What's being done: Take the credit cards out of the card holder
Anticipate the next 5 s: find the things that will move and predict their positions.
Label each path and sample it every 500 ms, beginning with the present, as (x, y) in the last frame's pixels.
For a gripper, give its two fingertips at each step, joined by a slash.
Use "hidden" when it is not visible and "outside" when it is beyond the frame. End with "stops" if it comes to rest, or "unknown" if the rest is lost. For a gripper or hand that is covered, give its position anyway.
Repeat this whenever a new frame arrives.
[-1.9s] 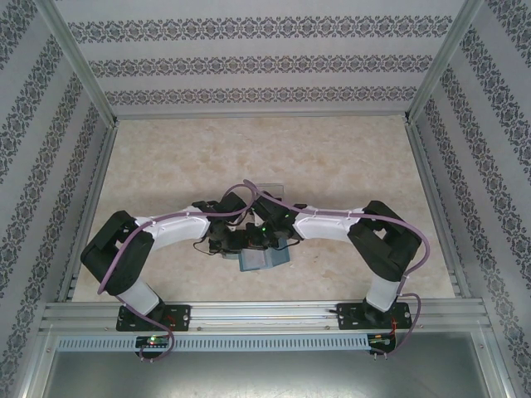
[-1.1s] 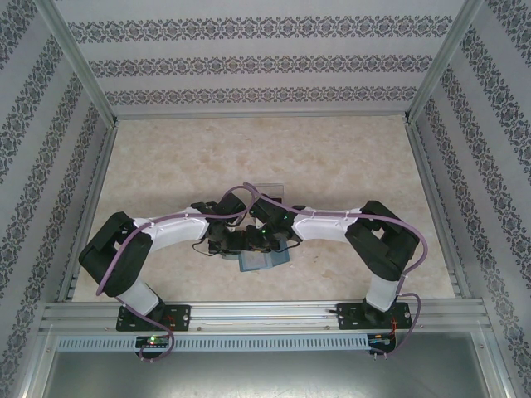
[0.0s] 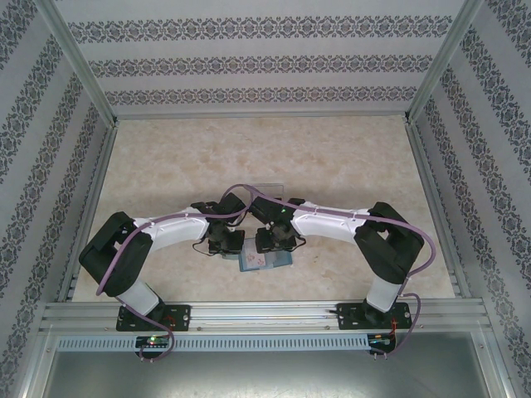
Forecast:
robot's left gripper: (238, 251)/(238, 251) (238, 251)/(239, 251) (238, 251)/(239, 251) (240, 248)/(241, 248) (247, 246)/(248, 246) (250, 249)/(251, 249) stops
robot's right gripper: (263, 247)/(277, 245) (271, 248)/(282, 246) (275, 248)/(285, 246) (280, 252)/(291, 250) (281, 251)/(293, 249) (271, 247)/(279, 246) (258, 246)/(264, 246) stops

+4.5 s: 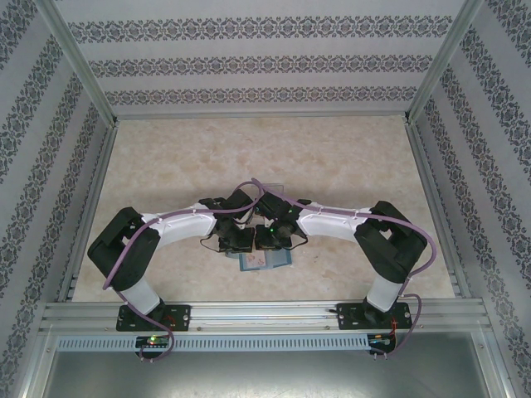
robot's right gripper: (259, 246)/(262, 246) (259, 246)/(265, 246) (262, 246)/(265, 246) (259, 247)/(263, 247) (258, 247)/(265, 247) (263, 248)/(270, 248) (263, 247)/(269, 247) (264, 249)/(270, 249) (266, 247)/(271, 247) (265, 243)/(271, 244) (269, 248)/(274, 248)

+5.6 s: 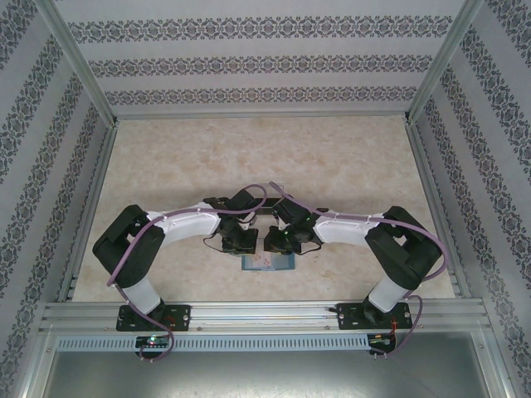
white card with red pattern: (262, 253) (261, 253) (269, 252) (275, 252) (275, 251) (271, 252) (272, 251) (276, 239) (274, 217) (271, 203) (270, 195)
robot's left gripper: (253, 253)/(254, 253) (252, 253)/(253, 253) (252, 253)/(253, 253) (252, 253)/(253, 253) (252, 253)/(253, 253) (252, 253)/(253, 253) (250, 251)/(252, 251) (247, 241)/(250, 241) (234, 245)/(237, 245) (227, 251)/(231, 251) (226, 250)/(230, 250)
robot's right gripper: (266, 248)/(270, 249) (268, 247)/(269, 248) (276, 244)/(277, 244) (283, 244)/(284, 244) (282, 243)/(283, 243) (273, 244)/(276, 244) (275, 243)/(275, 243) (279, 233)/(280, 233) (278, 216)/(278, 216) (276, 192)/(276, 191) (274, 184)/(274, 184)

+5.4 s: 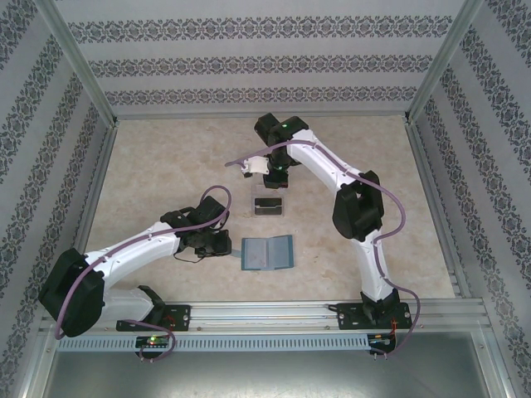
robot's left gripper: (225, 250)/(229, 249) (225, 250)/(229, 249) (224, 249)/(228, 249) (224, 249)/(228, 249) (224, 248)/(228, 248) (223, 249)/(227, 248) (223, 249)/(228, 248) (227, 247)/(231, 246) (237, 244)/(242, 244) (241, 251)/(244, 251) (241, 254)/(243, 254)
robot's right gripper: (272, 184)/(272, 184) (269, 185)/(269, 184) (268, 186)/(268, 185) (269, 185)/(269, 184) (269, 184)/(269, 184) (269, 195)/(269, 195) (269, 193)/(270, 189) (272, 178)/(274, 173) (272, 207)/(275, 205) (265, 235)/(268, 235) (258, 245)/(262, 245)

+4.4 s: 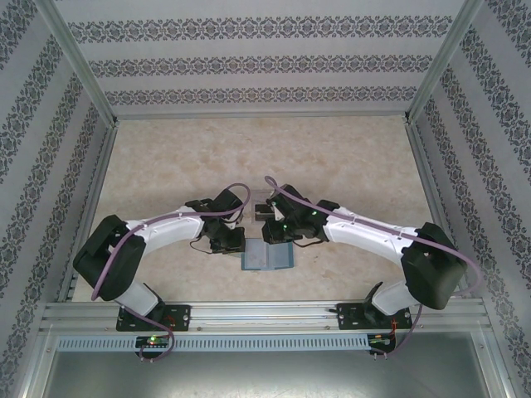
robot's left gripper: (241, 250)/(244, 250) (241, 253)/(243, 253) (242, 255)/(243, 255) (241, 255)/(243, 255) (241, 255)/(243, 255) (241, 255)/(243, 255) (242, 255)/(243, 255) (241, 255)/(243, 255) (241, 255)/(243, 254) (246, 247)/(248, 246) (254, 248)/(255, 248)
robot's right gripper: (266, 233)/(269, 233) (259, 244)/(264, 244) (252, 251)/(256, 251) (254, 253)/(262, 254) (256, 253)/(272, 251) (267, 254)/(283, 251) (272, 252)/(282, 250) (277, 250)/(278, 250) (284, 254)/(292, 252) (284, 249)/(292, 247) (267, 248)/(271, 248)

